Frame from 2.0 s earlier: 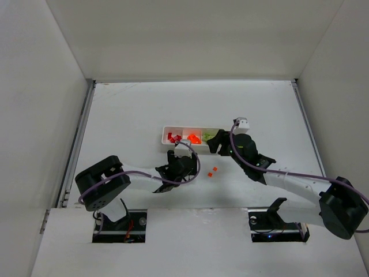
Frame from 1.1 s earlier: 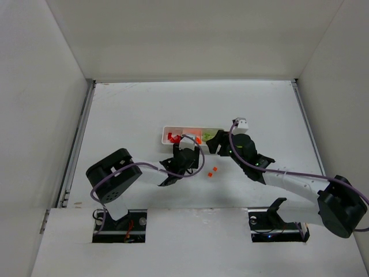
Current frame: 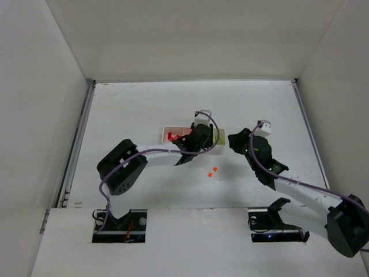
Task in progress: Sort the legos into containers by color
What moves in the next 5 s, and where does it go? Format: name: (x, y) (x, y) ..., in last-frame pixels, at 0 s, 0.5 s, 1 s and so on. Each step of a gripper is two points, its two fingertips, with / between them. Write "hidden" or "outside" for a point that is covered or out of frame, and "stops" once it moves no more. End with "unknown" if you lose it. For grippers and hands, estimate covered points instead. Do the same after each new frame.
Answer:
robot's left gripper: (206, 135)/(212, 136) (211, 133)/(222, 135) (192, 132)/(198, 132) (155, 135)/(161, 134) (151, 137)/(159, 135) stops
robot's right gripper: (229, 135)/(233, 137) (228, 134)/(235, 137) (227, 141)/(228, 141) (207, 169)/(215, 169) (205, 174)/(210, 174) (204, 172)/(207, 172) (204, 171)/(209, 170) (202, 180)/(210, 178) (201, 180)/(207, 178) (201, 175)/(206, 175) (204, 176)/(206, 176)

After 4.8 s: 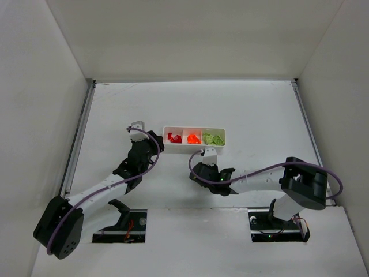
small orange lego: hidden hidden (215, 169) (215, 169) hidden hidden hidden hidden hidden hidden (187, 143)
robot's left gripper: (153, 138)/(161, 136) (153, 138)/(161, 136) (150, 138)/(160, 135) (149, 138)/(158, 135) (147, 138)/(157, 135) (148, 139)/(158, 136) (148, 139)/(158, 136) (148, 139)/(158, 136) (147, 139)/(159, 136) (142, 140)/(158, 134) (136, 141)/(154, 132)
robot's right gripper: (203, 176)/(206, 176) (201, 164)/(203, 164) (191, 136)/(196, 135) (206, 141)/(209, 140) (216, 168)/(224, 167) (210, 171)/(216, 170) (209, 167)/(213, 166) (208, 166)/(210, 166) (203, 157)/(205, 157) (189, 135)/(195, 134) (206, 140)/(218, 140)

